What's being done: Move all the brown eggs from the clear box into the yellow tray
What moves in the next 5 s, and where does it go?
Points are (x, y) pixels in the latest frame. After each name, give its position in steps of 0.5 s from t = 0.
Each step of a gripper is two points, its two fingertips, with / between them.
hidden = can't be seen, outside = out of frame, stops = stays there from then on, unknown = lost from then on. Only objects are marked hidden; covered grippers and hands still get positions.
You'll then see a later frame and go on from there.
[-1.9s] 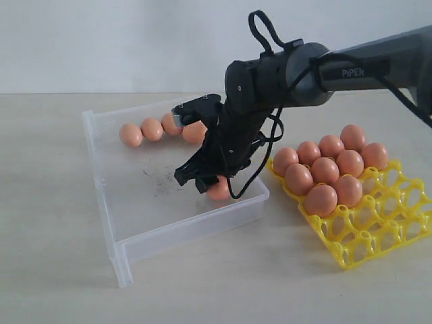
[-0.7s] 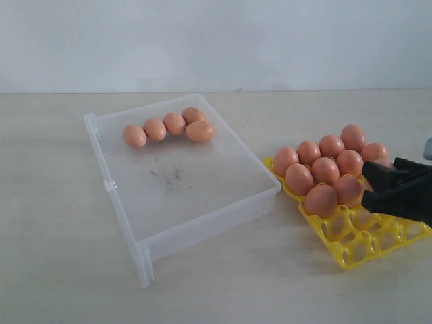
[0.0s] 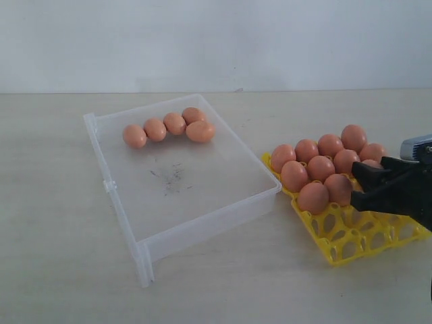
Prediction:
brown egg: (370, 174) (364, 177) (365, 178) (365, 178) (365, 178) (365, 178) (361, 180) stops
brown egg: (294, 176) (292, 173) (292, 173) (292, 173) (292, 173) (292, 173) (289, 172) stops
brown egg: (313, 198) (309, 194) (309, 194) (309, 194) (309, 194) (309, 194) (304, 194) stops
brown egg: (338, 190) (335, 188) (335, 188) (335, 188) (335, 188) (335, 188) (331, 188) stops
robot's right gripper: (355, 168)/(380, 164) (351, 170)/(375, 167) (356, 152)/(390, 147) (377, 163)/(377, 163) (370, 194)/(370, 194) (373, 177)/(373, 177) (371, 207)/(371, 207) (359, 92)/(359, 92) (250, 112)/(250, 112) (214, 114)/(232, 98) (213, 112)/(220, 91)

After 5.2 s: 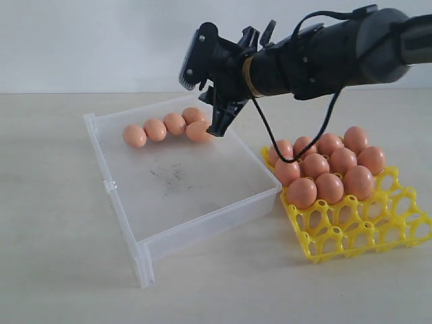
brown egg: (200, 131) (200, 131) (199, 132) (198, 132) (199, 132) (201, 134) (195, 132) (194, 132) (210, 105) (253, 124) (337, 148)
robot's right gripper: (203, 97)/(211, 77) (190, 121)/(202, 94) (178, 139)/(191, 114) (196, 147)/(208, 121) (199, 145)/(206, 124) (203, 144)/(208, 114) (192, 144)/(198, 114) (193, 141)/(201, 120) (211, 95)/(224, 97) (240, 116)/(253, 116) (333, 145)/(351, 145)

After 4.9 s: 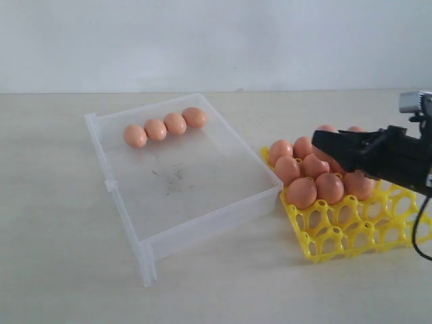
brown egg: (326, 142) (380, 168) (403, 166) (387, 176) (385, 177) (385, 181) stops
robot's right gripper: (316, 138)/(333, 137) (383, 177)/(407, 185) (391, 160)/(416, 166) (374, 172)/(398, 175) (372, 172)/(396, 175) (376, 154)/(407, 158) (339, 137)/(362, 122) (368, 75)/(369, 75) (203, 75)/(203, 75) (168, 150)/(168, 150) (141, 221)/(141, 221)

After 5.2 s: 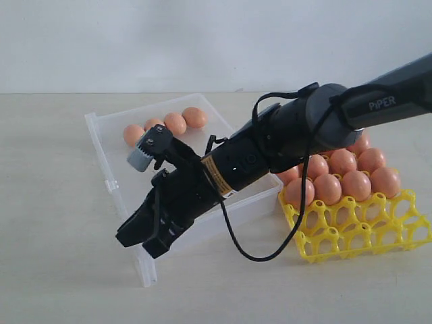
clear plastic box: (181, 182) (194, 165) (194, 165) (185, 176) (170, 193) stops
yellow egg tray: (341, 202) (354, 190) stops
brown egg: (356, 186) (364, 177) stops
brown egg: (385, 182) (397, 181) stops
brown egg: (194, 117) (192, 108) (192, 108) (186, 117) (177, 133) hidden hidden (191, 136) (193, 133) stops
brown egg: (175, 124) (175, 115) (175, 115) (168, 123) (156, 136) hidden hidden hidden (171, 132) stops
brown egg: (155, 130) (158, 123) (158, 123) (148, 130) (132, 142) hidden hidden hidden (151, 138) stops
brown egg: (135, 136) (140, 130) (140, 131) (128, 139) (107, 153) (115, 151) (161, 170) (204, 187) (236, 198) (245, 200) (246, 200)
brown egg: (356, 141) (385, 140) (385, 140) (385, 140) (385, 140) (385, 140) (385, 140) (385, 140) (385, 140) (385, 140) hidden
brown egg: (286, 170) hidden hidden hidden hidden (302, 152) stops
brown egg: (315, 167) (329, 155) hidden hidden (330, 155) stops
brown egg: (343, 163) (360, 157) stops
brown egg: (371, 162) (391, 160) stops
brown egg: (299, 193) (305, 171) stops
brown egg: (327, 189) (333, 173) stops
robot's right gripper: (122, 238)/(122, 238) (133, 219)/(134, 219) (172, 178)/(172, 178) (137, 231)/(137, 231) (115, 239)/(115, 239) (97, 174)/(97, 174) (182, 87)/(200, 78) (126, 165)/(126, 165) (318, 3)/(318, 3) (289, 91)/(289, 91) (201, 109)/(218, 100)

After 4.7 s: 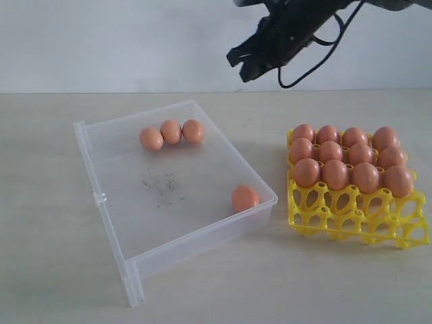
clear plastic box: (170, 193) (170, 193) (170, 193) (170, 193) (170, 193) (167, 195) (159, 200) (159, 200) (162, 198) (166, 196) (167, 195)
brown egg: (193, 132) (193, 132) (193, 132) (193, 132) (193, 132) (187, 133) (175, 137) (181, 137) hidden hidden hidden
brown egg: (171, 132) (171, 132) (171, 132) (171, 132) (171, 132) (165, 133) (151, 136) (159, 137) (152, 138) (146, 140) (143, 141)
brown egg: (151, 138) (151, 138) (151, 138) (151, 138) (151, 138) (144, 141) (128, 150) (137, 145) (132, 150) (127, 154) (122, 159)
brown egg: (246, 199) (246, 200) (246, 200) (246, 200) (246, 200) (242, 200) (235, 204) (236, 203) (239, 202) (242, 200) (244, 198)
robot's right gripper: (240, 78)/(247, 76) (199, 119)/(216, 111) (188, 119)/(203, 113) (182, 128)/(194, 122) (274, 45)/(274, 45) (190, 123)/(204, 117) (183, 128)/(198, 121) (154, 130)/(169, 120) (165, 128)/(183, 121) (166, 142)/(185, 135) (159, 136)/(179, 131)

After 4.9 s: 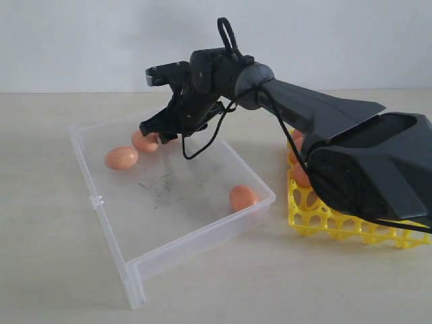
brown egg: hidden hidden (171, 143) (184, 152) (193, 155) (195, 156) (192, 157) (187, 156) (187, 152) (188, 140) (174, 117)
brown egg: (144, 141) (138, 143) (136, 144) (141, 143) (152, 135) (165, 127) (166, 128) (167, 129) hidden (167, 140) (167, 132)
brown egg: (121, 158) (123, 164) (125, 168) (134, 165) (147, 151) (151, 139) (153, 140) (159, 143) (157, 145) (155, 150) (132, 144)
robot's right gripper: (164, 139)/(183, 133) (140, 116)/(160, 111) (157, 141)/(177, 135) (172, 155)/(191, 147) (178, 144)/(197, 134) (181, 158)/(200, 147) (177, 160)/(196, 150) (166, 148)/(184, 139) (175, 173)/(200, 157) (181, 160)/(199, 148) (149, 107)/(170, 97)

